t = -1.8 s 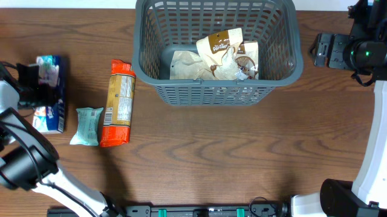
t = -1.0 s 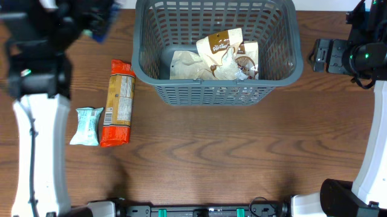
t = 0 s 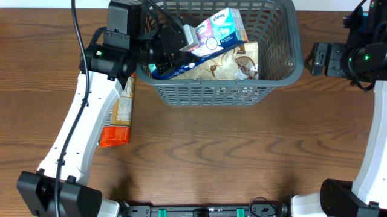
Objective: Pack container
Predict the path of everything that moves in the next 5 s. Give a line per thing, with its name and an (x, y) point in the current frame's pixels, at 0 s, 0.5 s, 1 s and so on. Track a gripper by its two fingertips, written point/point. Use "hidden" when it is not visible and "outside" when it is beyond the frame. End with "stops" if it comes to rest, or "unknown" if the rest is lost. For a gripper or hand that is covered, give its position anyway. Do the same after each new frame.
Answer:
Kleenex tissue multipack: (200, 46) (200, 59) (200, 71) (200, 79) stops
small teal packet: hidden hidden hidden (87, 126) (87, 126) (87, 126) (84, 126) (79, 122) (65, 86) (64, 23) (164, 12)
robot's left gripper: (191, 43)/(195, 54) (186, 10)/(200, 46) (75, 0)/(111, 0) (43, 91)/(75, 77) (56, 116)/(88, 112) (57, 122)/(87, 121) (69, 123)/(90, 123) (80, 123)/(81, 123) (49, 84)/(51, 84) (47, 4)/(48, 5) (165, 4)/(166, 5)

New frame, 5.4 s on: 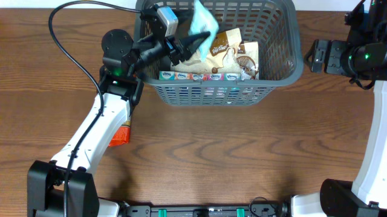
small teal packet: (203, 28) (216, 54) stops
long orange pasta packet: (119, 103) (119, 103) (119, 103) (119, 103) (119, 103) (119, 103) (119, 103) (118, 100) (103, 80) (81, 32) (144, 32)
robot's left gripper: (191, 11)/(206, 31) (167, 11)/(189, 28) (61, 18)/(92, 17) (81, 99)/(108, 90) (80, 105)/(109, 107) (107, 97)/(133, 104) (104, 101)/(131, 105) (116, 101)/(122, 102) (105, 86)/(107, 86) outside outside

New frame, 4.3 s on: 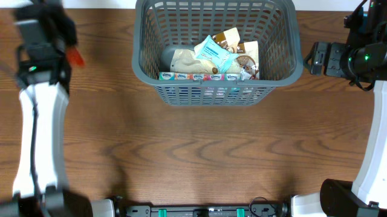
long orange pasta packet: (60, 31) (123, 32) (185, 33) (193, 35) (193, 34) (197, 39) (208, 57) (204, 54) stops
robot's left gripper: (47, 7)/(50, 7) outside (193, 33)/(193, 37) (194, 40)/(194, 43) (194, 37)/(194, 40) (195, 28)/(198, 43) (197, 22)/(201, 49) outside/(182, 18) outside (19, 76)/(55, 60) (40, 117)/(73, 103)
robot's right gripper: (313, 61)/(354, 68) (313, 63)/(354, 70) (313, 65)/(354, 71) (313, 66)/(353, 72) (312, 67)/(353, 74) (312, 69)/(353, 75) (312, 70)/(353, 76) (312, 70)/(353, 77) (312, 70)/(353, 77) (325, 67)/(369, 74) (324, 74)/(369, 80)

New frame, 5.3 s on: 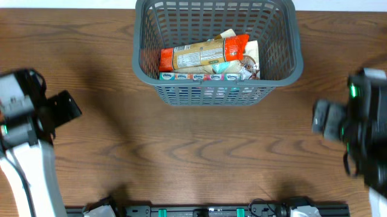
robot's left gripper: (34, 122)/(69, 105) (35, 143)/(70, 121) (40, 141)/(74, 119) stops
robot's right gripper: (324, 109)/(372, 117) (339, 172)/outside (345, 184)/outside (345, 185)/outside (345, 185)/outside (373, 159)/outside (325, 123)/(367, 126) (293, 113)/(329, 111) (282, 114)/(315, 114) (274, 120)/(304, 121) (274, 120)/(304, 121)

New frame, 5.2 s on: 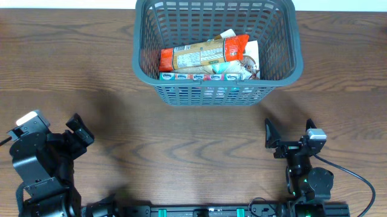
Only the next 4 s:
robot's left gripper: (42, 140)/(76, 119) (41, 133)/(74, 112) (60, 133)/(90, 117) (76, 131)/(105, 120) (81, 131)/(110, 121) (91, 126)/(120, 120) stops

